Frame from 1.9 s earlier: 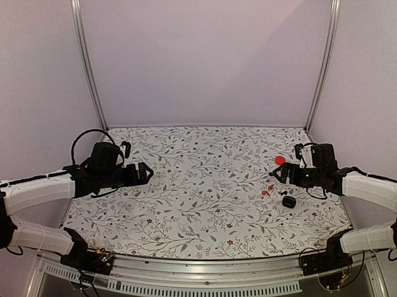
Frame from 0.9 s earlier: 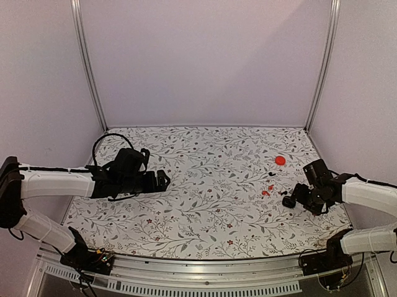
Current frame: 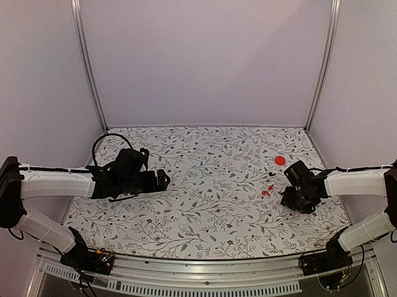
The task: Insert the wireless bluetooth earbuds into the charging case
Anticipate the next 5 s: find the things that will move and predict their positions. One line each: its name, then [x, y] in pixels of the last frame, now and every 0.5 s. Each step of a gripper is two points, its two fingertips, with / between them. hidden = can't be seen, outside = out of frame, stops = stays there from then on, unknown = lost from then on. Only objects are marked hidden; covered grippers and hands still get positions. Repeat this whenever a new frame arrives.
black charging case: [289, 202] [289, 202] [284, 199] [250, 201] [209, 212] hidden hidden hidden hidden [191, 197] [190, 191]
robot's left gripper: [148, 183]/[170, 180] [147, 183]/[169, 180] [146, 183]/[168, 181] [155, 183]/[175, 184] [163, 186]/[176, 189] [176, 202]/[181, 205] [185, 214]/[189, 217] [192, 219]/[195, 221] [194, 218]/[195, 219] [191, 205]/[192, 206] [180, 178]/[180, 181]
robot's right gripper: [285, 201]/[301, 206] [288, 201]/[300, 205] [285, 201]/[296, 204] [244, 190]/[254, 186] [203, 216]/[208, 203] [195, 222]/[197, 207] [193, 226]/[194, 211] [192, 227]/[192, 213] [192, 229]/[194, 208] [199, 222]/[209, 189] [216, 193]/[222, 172]

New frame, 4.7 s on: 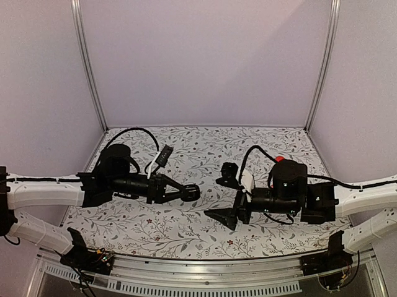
black charging case: [190, 193] [189, 189] [188, 185] [187, 183] [189, 184] [190, 184] [191, 184] [191, 184] [191, 186] [190, 189] [190, 191]
robot's left gripper: [187, 191]/[187, 192] [177, 173]/[177, 176] [179, 176]/[179, 179] [185, 183]/[185, 186] [187, 183]/[188, 186] [187, 182]/[188, 185] [187, 181]/[188, 184] [188, 182]/[188, 185] [187, 181]/[190, 188] [188, 181]/[192, 187] [183, 175]/[187, 179]
robot's right gripper: [205, 212]/[216, 182] [214, 196]/[214, 178] [213, 192]/[207, 182] [204, 187]/[201, 181] [196, 189]/[195, 184] [194, 193]/[193, 190] [194, 192]/[193, 188] [193, 191]/[193, 188] [193, 193]/[193, 190] [194, 197]/[194, 194] [194, 201]/[194, 198]

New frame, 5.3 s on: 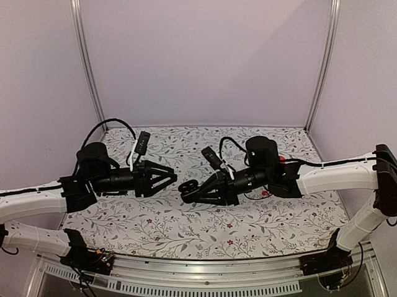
black charging case: [190, 191] [186, 175] [182, 167] [182, 166] [182, 165] [183, 166] [183, 167] [183, 177] [184, 190] [187, 196] [189, 198]
robot's left gripper: [173, 172]/[176, 178] [166, 180]/[167, 191] [172, 177]/[172, 189] [177, 173]/[178, 183] [180, 169]/[182, 177] [183, 170]/[184, 174] [183, 171]/[184, 174] [178, 175]/[179, 179] [179, 192]/[180, 196] [184, 199]/[186, 203] [186, 201]/[187, 206]
robot's right gripper: [194, 200]/[194, 197] [191, 185]/[190, 181] [186, 176]/[185, 173] [185, 173]/[184, 169] [185, 176]/[185, 172] [186, 175]/[185, 172] [187, 177]/[186, 173] [200, 191]/[199, 179] [242, 178]/[247, 170] [269, 179]/[281, 181] [276, 189]/[288, 192]

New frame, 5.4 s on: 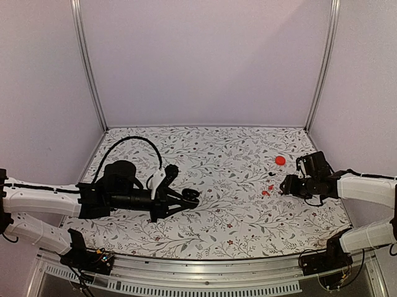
black earbud: [284, 193] [284, 193] [284, 193] [283, 193] [283, 193] [281, 193] [276, 196] [272, 199] [271, 199] [264, 204] [258, 210]
robot's right gripper: [281, 186]/[293, 189] [282, 189]/[291, 191] [282, 190]/[289, 192] [283, 189]/[287, 190] [283, 189]/[286, 190] [281, 188]/[282, 188] [269, 193]/[273, 193] [270, 186]/[277, 186] [269, 198]/[275, 197] [258, 203]/[261, 202] [249, 212]/[255, 209]

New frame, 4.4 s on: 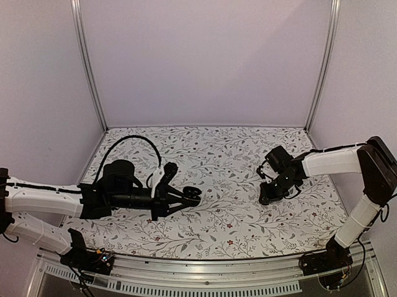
black charging case: [192, 197] [190, 196] [188, 196] [186, 197] [185, 197] [185, 197] [185, 197] [182, 198] [178, 197] [175, 192] [172, 186]
black earbud: [265, 203] [259, 209] [254, 213] hidden hidden hidden hidden hidden [235, 183] [226, 161] [218, 164]
robot's left gripper: [188, 199]/[189, 203] [187, 199]/[188, 203] [184, 197]/[185, 202] [182, 200]/[183, 204] [182, 200]/[183, 204] [182, 199]/[183, 204] [182, 200]/[183, 204] [181, 200]/[182, 205] [176, 202]/[178, 207] [173, 194]/[175, 199] [170, 189]/[173, 195]
robot's right gripper: [260, 201]/[263, 201] [249, 213]/[254, 210] [242, 213]/[248, 208] [246, 214]/[252, 208] [249, 215]/[253, 209] [249, 215]/[254, 210] [250, 215]/[254, 211] [246, 211]/[248, 208] [231, 175]/[233, 173] [226, 160]/[227, 159] [217, 160]/[217, 160]

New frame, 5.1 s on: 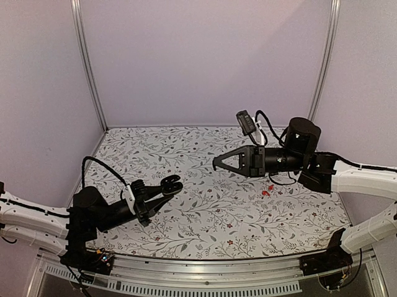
black earbud: [215, 166] [202, 180] [195, 184] [188, 186] [183, 186] [181, 186] [178, 186] [176, 186] [174, 186] [172, 186] [170, 188]
robot's right gripper: [214, 163]/[214, 163] [201, 177]/[201, 177] [195, 182]/[194, 181] [186, 183]/[186, 182] [183, 184]/[183, 184] [182, 185]/[182, 184] [180, 184]/[180, 183] [180, 182]/[179, 181] [178, 184]/[178, 182] stops

